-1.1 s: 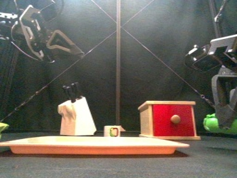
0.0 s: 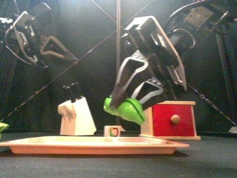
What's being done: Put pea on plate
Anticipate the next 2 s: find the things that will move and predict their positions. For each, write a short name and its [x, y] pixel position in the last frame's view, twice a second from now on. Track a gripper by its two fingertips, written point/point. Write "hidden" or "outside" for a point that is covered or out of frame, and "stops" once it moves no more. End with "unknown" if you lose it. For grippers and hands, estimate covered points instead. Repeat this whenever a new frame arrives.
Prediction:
green toy pea pod: [125, 110] [112, 124] [102, 135] stops
robot's right gripper: [114, 94]/[127, 108] [101, 101]/[117, 116] [99, 100]/[120, 119] [103, 97]/[124, 116] [107, 101]/[128, 119]

